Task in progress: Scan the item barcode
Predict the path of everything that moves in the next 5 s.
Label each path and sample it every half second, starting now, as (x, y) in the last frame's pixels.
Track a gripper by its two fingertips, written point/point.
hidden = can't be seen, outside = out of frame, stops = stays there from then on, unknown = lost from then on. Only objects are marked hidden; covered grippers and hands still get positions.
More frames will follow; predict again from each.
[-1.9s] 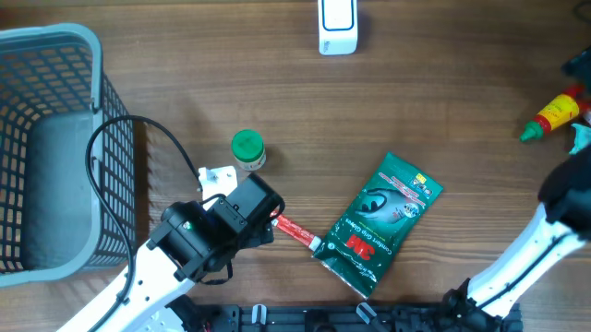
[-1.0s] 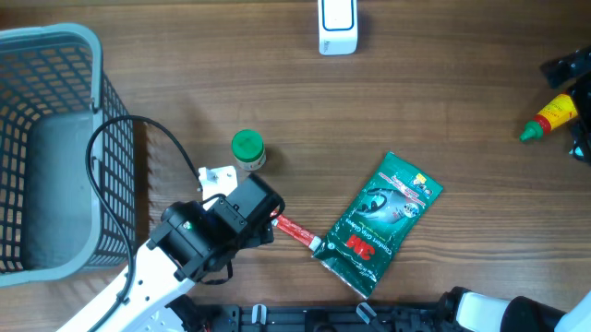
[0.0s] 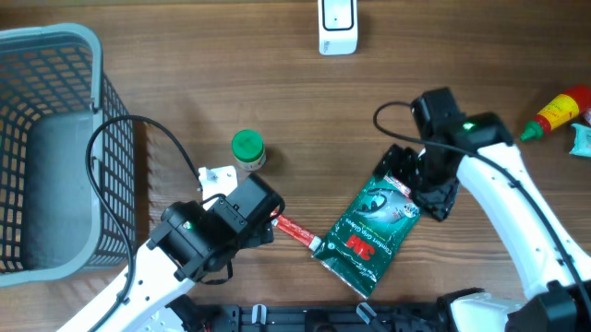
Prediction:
green glove packet: (378, 225) (378, 225) (371, 214) (359, 212) (342, 213) (326, 203) (352, 244) (345, 239) (345, 239) (345, 237) (341, 235)
robot's left gripper: (205, 229)/(257, 220) (217, 212)/(267, 202) (220, 207)/(271, 197) (220, 207)/(271, 197) (236, 189)/(285, 178) (259, 164)/(305, 154) (248, 167)/(290, 163) (251, 171)/(293, 167) (229, 173)/(276, 161) (228, 169)/(276, 156) (224, 177)/(273, 163)
robot's right gripper: (379, 182)/(418, 212) (391, 198)/(421, 223) (389, 222)/(404, 241) (375, 219)/(375, 219) (360, 211)/(360, 211) (352, 211)/(352, 211) (366, 224)/(366, 224) (355, 204)/(353, 191) (335, 198)/(357, 224) (329, 236)/(348, 270) (328, 256)/(328, 257)

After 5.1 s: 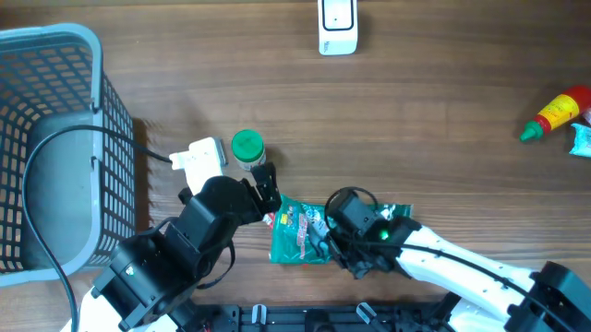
green glove packet: (340, 234) (330, 199) (316, 218) (295, 240) (285, 233) (276, 211) (270, 199) (270, 187) (264, 181) (262, 177) (274, 176)
robot's left gripper: (222, 180)/(271, 167) (235, 159)/(282, 145) (265, 162)/(311, 174) (287, 168)/(326, 191) (299, 165)/(300, 165) (226, 144)/(226, 143) (213, 135)/(213, 135) (216, 122)/(216, 122) (217, 108)/(217, 108) (218, 102)/(218, 102) (221, 109)/(222, 108)
robot's right gripper: (332, 253)/(333, 254) (329, 214)/(330, 214) (321, 221)/(322, 220) (300, 244)/(300, 243) (299, 255)/(299, 247) (298, 222)/(325, 210) (311, 244)/(332, 225) (315, 195)/(347, 158) (263, 192)/(300, 153) (251, 195)/(286, 159) (269, 168)/(269, 168)

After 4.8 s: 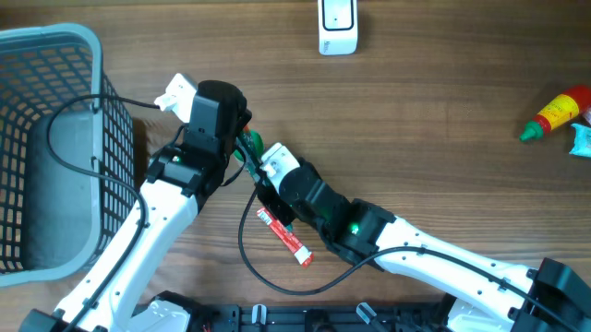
green glove packet: (265, 179) (289, 182) (306, 217) (324, 165) (342, 58) (354, 55) (356, 33) (337, 12) hidden hidden (514, 19)
robot's left gripper: (225, 104)/(225, 104) (191, 139)/(223, 103) (165, 180)/(201, 143) stops
robot's right gripper: (258, 183)/(278, 164) (320, 168)/(321, 168) (326, 242)/(326, 242) (344, 165)/(345, 164) (344, 65)/(345, 64) (375, 69)/(375, 69) (366, 50)/(366, 50) (343, 29)/(344, 28) outside (325, 8)/(326, 7) (558, 2)/(559, 2)

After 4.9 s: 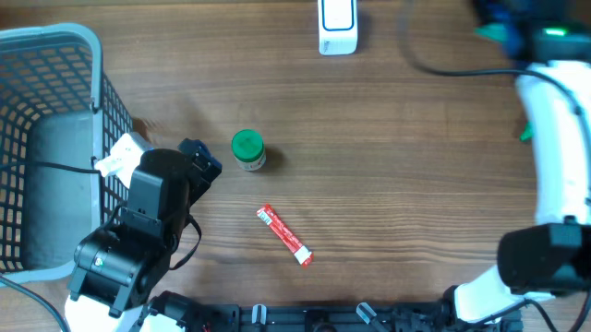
green glove packet: (494, 9) (570, 48) (587, 89) hidden (584, 221) stops
red stick sachet: (284, 235) (284, 235) (284, 235) (284, 235) (284, 235) (284, 235) (284, 235) (284, 235) (291, 218) (319, 203) (326, 200)
robot's right gripper: outside outside outside outside outside (414, 80)/(451, 92) (296, 222)/(321, 215) (294, 252)/(311, 247) (297, 252)/(297, 252) (326, 225)/(326, 224) (324, 213)/(344, 211)

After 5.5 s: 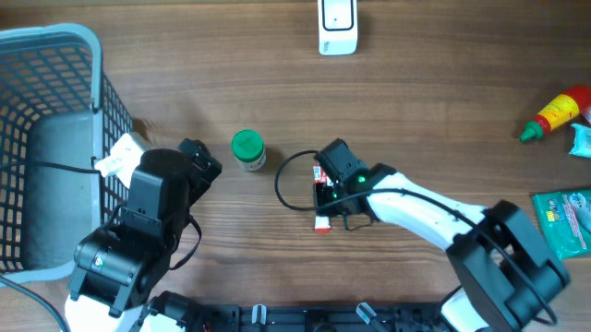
red stick sachet: (322, 198) (325, 185) (342, 179) (338, 96) (345, 34) (365, 10) (375, 7) hidden (564, 135) stops
robot's right gripper: (319, 207)/(327, 207) (325, 193)/(326, 193) (343, 191)/(344, 190) (331, 131)/(331, 131) (371, 43)/(371, 42) (365, 2)/(366, 2) (380, 6)/(380, 6) (571, 77)/(571, 77) (555, 120)/(586, 143) (403, 56)/(433, 84) (285, 87)/(323, 103)

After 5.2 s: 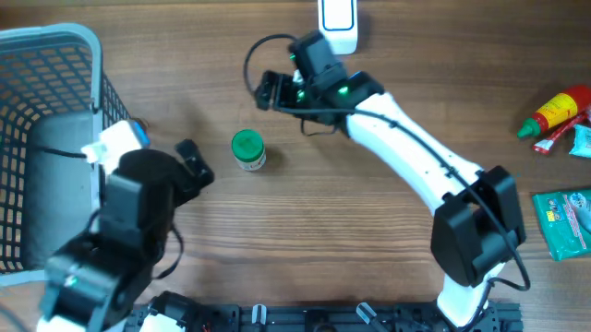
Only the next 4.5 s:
small jar with green lid: (248, 150) (248, 150) (250, 151) (354, 129) (360, 137) (366, 144) (371, 153) (373, 167) (371, 175) (353, 172)
robot's left gripper: (143, 172)/(193, 144) (71, 193)/(132, 156) (71, 199)/(132, 164) stops
robot's right gripper: (255, 94)/(296, 104) (226, 128)/(269, 127) (242, 152)/(272, 149) (344, 120)/(373, 128) (353, 133)/(393, 150) (365, 114)/(405, 135) (354, 143)/(381, 160) (350, 159)/(377, 171) (347, 175)/(374, 184) (326, 155)/(344, 181)

